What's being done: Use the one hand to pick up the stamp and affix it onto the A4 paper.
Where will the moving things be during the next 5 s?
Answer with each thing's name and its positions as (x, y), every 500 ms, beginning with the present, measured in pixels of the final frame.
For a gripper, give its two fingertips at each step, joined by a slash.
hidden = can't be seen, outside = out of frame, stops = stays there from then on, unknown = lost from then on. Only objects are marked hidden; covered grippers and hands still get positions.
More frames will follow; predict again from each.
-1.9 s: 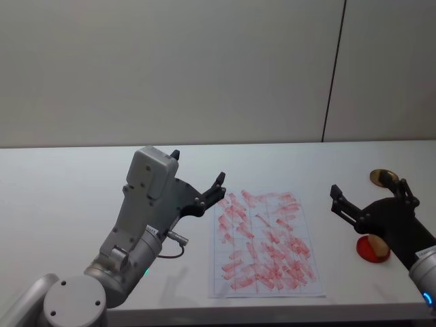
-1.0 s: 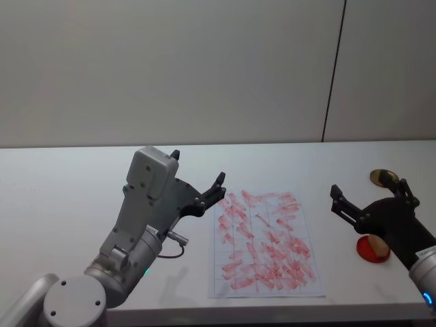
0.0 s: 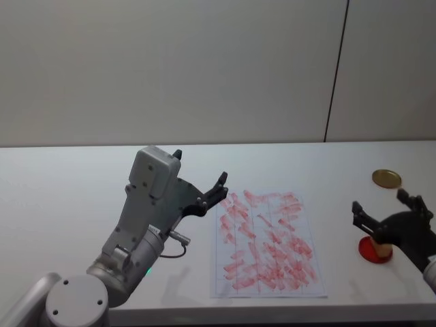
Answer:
wooden stamp: (381, 244) (381, 244) (381, 244) (381, 244) (381, 244) (379, 243) (375, 234) (346, 232) (312, 232) (281, 233) (266, 237)
robot's right gripper: (353, 208)/(395, 195) (364, 223)/(404, 212) (364, 235)/(402, 225) (358, 246)/(395, 237) (359, 245)/(388, 239) (369, 242)/(380, 239) (369, 234)/(378, 231) (342, 224)/(350, 221) (298, 230)/(305, 226) (270, 233)/(277, 228) (256, 237)/(263, 232)

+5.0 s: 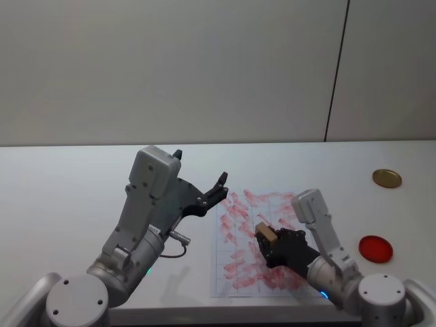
wooden stamp: (266, 236) (261, 238) (259, 240) (258, 242) (257, 243) (263, 231) (272, 213) (297, 207) (329, 210) (354, 217) (370, 230)
robot's right gripper: (256, 237)/(263, 232) (250, 239)/(257, 234) (250, 241)/(257, 236) (250, 243)/(257, 238) (250, 245)/(257, 241) (249, 234)/(255, 229) (259, 210)/(266, 206) (287, 206)/(294, 202) (319, 208)/(327, 205) (346, 216)/(354, 213) (360, 230)/(368, 227)

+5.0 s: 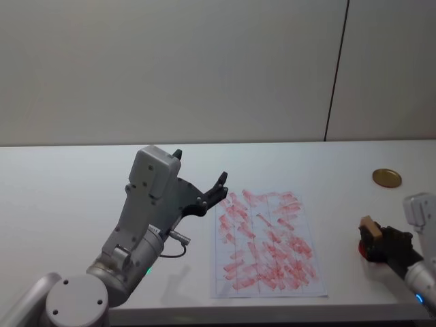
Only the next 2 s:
wooden stamp: (371, 231) (371, 236) (374, 238) stops
robot's right gripper: (361, 230)/(369, 228) (364, 236)/(372, 233) (363, 237)/(380, 232) (356, 238)/(390, 227) (357, 232)/(393, 220)

